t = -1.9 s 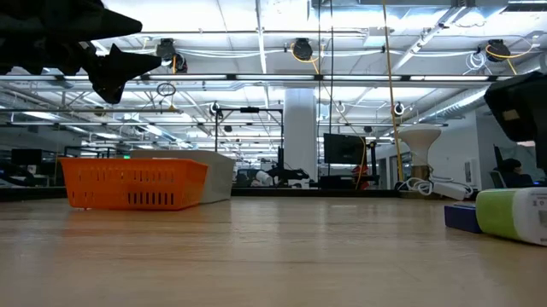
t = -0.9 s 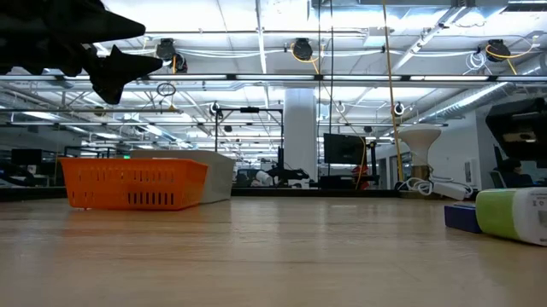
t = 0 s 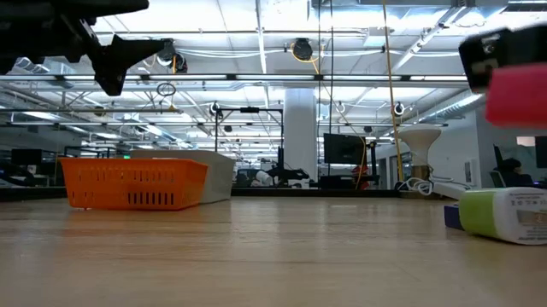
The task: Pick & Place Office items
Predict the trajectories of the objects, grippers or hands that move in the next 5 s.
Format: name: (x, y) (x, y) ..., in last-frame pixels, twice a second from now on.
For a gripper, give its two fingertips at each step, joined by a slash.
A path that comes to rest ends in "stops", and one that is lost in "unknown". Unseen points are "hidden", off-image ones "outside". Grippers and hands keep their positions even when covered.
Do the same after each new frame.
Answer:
red block: (526, 95) (469, 87) (413, 79) (356, 72) (372, 74) (385, 76) stops
robot's left gripper: (164, 42)/(148, 4) (172, 71)/(169, 33) (192, 102)/(199, 70) (250, 98)/(264, 69) (320, 82)/(334, 50) (356, 90)/(383, 49) (362, 82)/(389, 39) (359, 84)/(386, 41) (364, 98)/(391, 55) (370, 90)/(394, 46) (376, 82)/(391, 53)
robot's right gripper: outside/(501, 106) (415, 71)/(397, 65) (368, 84)/(361, 77) (359, 80)/(355, 76) (384, 83)/(380, 79) (385, 84)/(381, 80) (385, 84)/(381, 80) (384, 79)/(381, 76) stops

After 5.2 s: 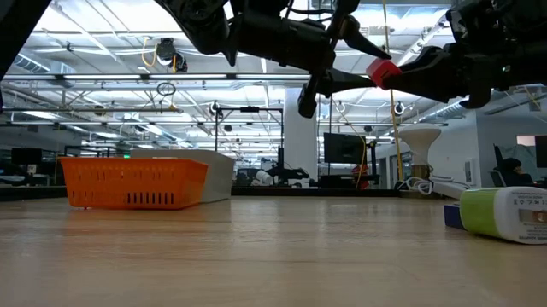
red block: (385, 73) (382, 67) (376, 48) (357, 30) (294, 30) (247, 69) (224, 111) (203, 141) hidden hidden hidden
robot's left gripper: (378, 79)/(389, 57) (379, 78)/(389, 58) (378, 68)/(387, 48) (360, 27)/(368, 7) (285, 33)/(293, 16) (246, 64)/(254, 50) (221, 112)/(231, 102) (199, 142)/(210, 133) (191, 153)/(203, 143) stops
robot's right gripper: (385, 80)/(381, 77) (385, 80)/(381, 77) (385, 74)/(381, 77) (400, 51)/(392, 62) (425, 52)/(410, 67) (433, 54)/(419, 69) stops

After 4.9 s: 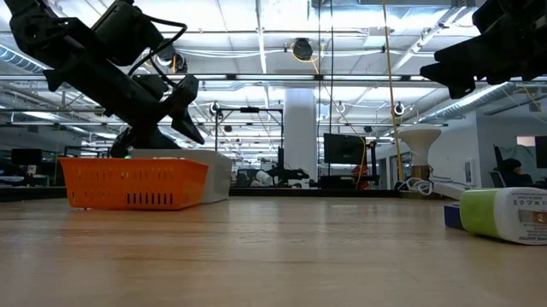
dark blue box: (474, 218) (474, 218) (474, 218) (474, 218) (475, 218) (476, 218) (479, 218) (484, 210) (448, 158) (419, 136) (388, 124)
green and white USB charger: (509, 216) (509, 216) (509, 216) (509, 216) (509, 216) (509, 216) (514, 217) (522, 219) stops
robot's left gripper: (189, 154)/(205, 142) (207, 107)/(216, 92) (203, 62)/(205, 45) (198, 84)/(202, 65) stops
robot's right gripper: (436, 57)/(422, 70) (435, 49)/(421, 65) outside/(432, 22) (466, 90)/(436, 103) (536, 161)/(481, 164) outside/(491, 218) outside/(501, 231) outside/(501, 214) (474, 154)/(451, 153) (425, 140)/(418, 137) (389, 125)/(385, 128)

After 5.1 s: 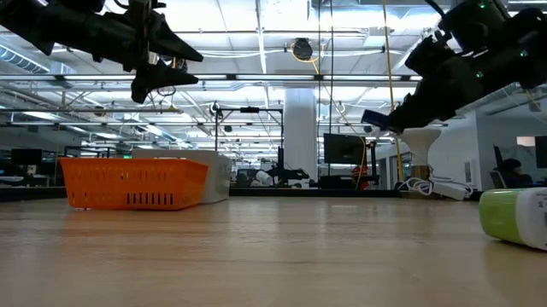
dark blue box: (382, 122) (386, 94) (392, 84) (389, 87) (383, 90) (364, 92) (356, 93) stops
robot's left gripper: (199, 80)/(204, 59) (204, 83)/(211, 62) (236, 92)/(243, 60) (302, 75)/(313, 24) (348, 89)/(367, 42) (355, 96)/(375, 51) (354, 98)/(374, 55) (355, 96)/(371, 64) (356, 93)/(368, 70) (357, 93)/(365, 77) (357, 92)/(362, 82)
robot's right gripper: (385, 119)/(381, 123) (395, 89)/(385, 100) (401, 81)/(388, 92) (395, 87)/(385, 91) (388, 90)/(382, 88) (365, 101)/(362, 96) stops

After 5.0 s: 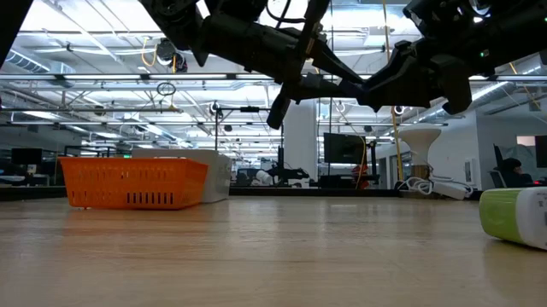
dark blue box: (356, 91) (349, 68) (314, 50) (288, 49) (277, 51) (192, 81) (132, 140) hidden hidden hidden hidden
robot's left gripper: (357, 92)/(362, 82) (346, 70)/(350, 62) (309, 42)/(313, 35) (269, 47)/(274, 42) (285, 27)/(287, 19) (190, 62)/(191, 56) (119, 141)/(123, 138) (124, 154)/(130, 149) (123, 157)/(131, 150) (121, 159)/(139, 145) (126, 156)/(145, 140)
robot's right gripper: (361, 101)/(358, 95) (374, 77)/(368, 81) (419, 38)/(404, 54) (433, 31)/(416, 49) (433, 32)/(416, 50) (433, 33)/(416, 51) (433, 34)/(416, 51) (432, 33)/(416, 51) (432, 34)/(416, 51) (432, 33)/(416, 50) (451, 3)/(423, 30)

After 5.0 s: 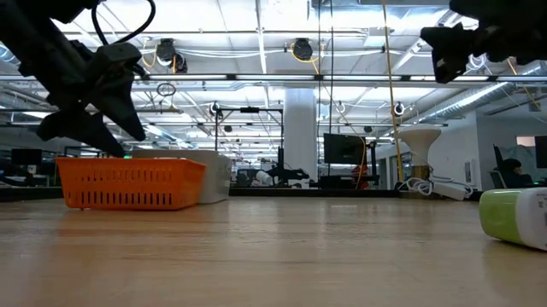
green and white USB charger: (523, 219) (523, 219) (523, 219) (502, 206) (466, 208) (438, 201) (421, 138) (363, 94) (350, 96) (348, 92) (351, 73)
robot's left gripper: (126, 156)/(145, 140) (136, 149)/(154, 130) (145, 142)/(163, 120) (152, 135)/(170, 111) (152, 135)/(170, 111) (152, 135)/(170, 111) (156, 131)/(174, 107) (212, 82)/(219, 50) (222, 96)/(230, 67) (231, 82)/(235, 59) (289, 72)/(298, 57)
robot's right gripper: (451, 3)/(423, 30) (511, 44)/(443, 83) outside/(472, 161) outside/(463, 213) (504, 215)/(471, 211) (465, 212)/(464, 212) (439, 137)/(439, 137) (379, 104)/(379, 104) (368, 107)/(368, 107) (364, 102)/(364, 102) (368, 84)/(368, 84)

